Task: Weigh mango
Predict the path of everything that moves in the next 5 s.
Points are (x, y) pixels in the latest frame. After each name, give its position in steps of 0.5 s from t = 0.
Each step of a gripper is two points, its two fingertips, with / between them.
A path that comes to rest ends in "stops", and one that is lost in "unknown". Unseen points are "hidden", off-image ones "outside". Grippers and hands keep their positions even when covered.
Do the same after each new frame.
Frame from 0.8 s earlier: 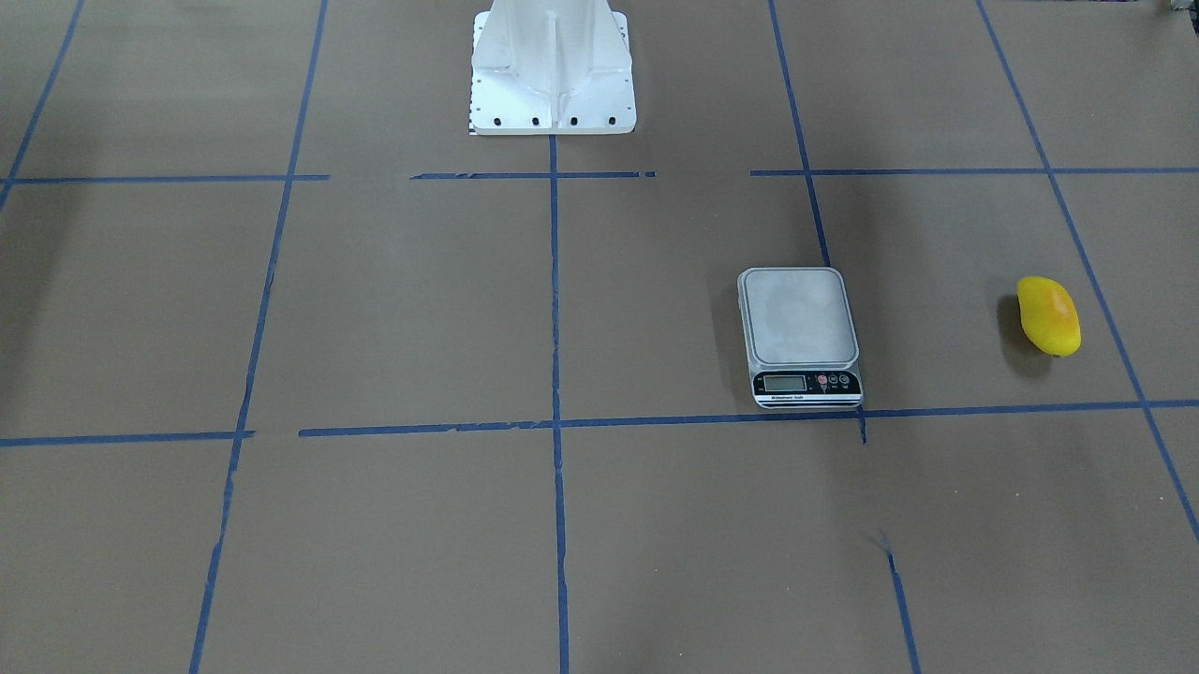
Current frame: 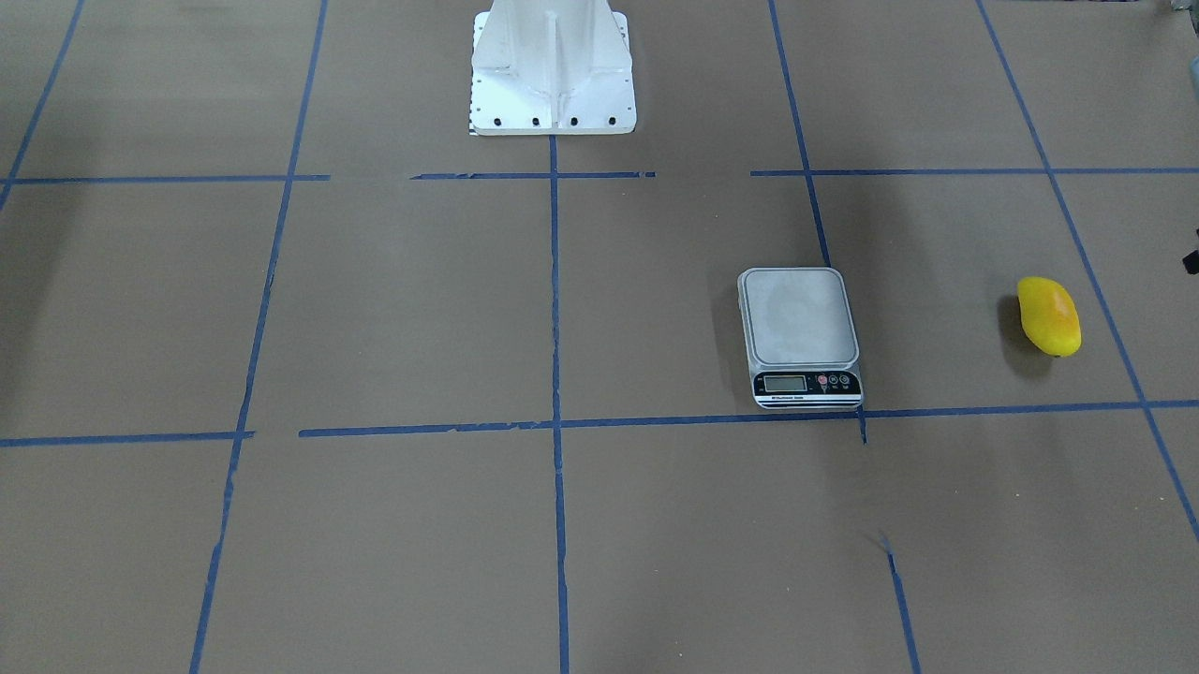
yellow mango: (1049, 316) (1049, 316) (1047, 317) (1039, 318) (992, 315) (872, 306) (821, 307) (809, 311) stops
robot's left gripper: outside/(1193, 268) (1133, 301)/(1071, 296) (1095, 314)/(1034, 308) (1070, 321)/(1024, 315) (1033, 323)/(991, 321) (890, 313)/(851, 315) (827, 306)/(787, 310) (824, 313)/(784, 316) (833, 312)/(779, 317) (939, 313)/(870, 317) outside/(1140, 266)

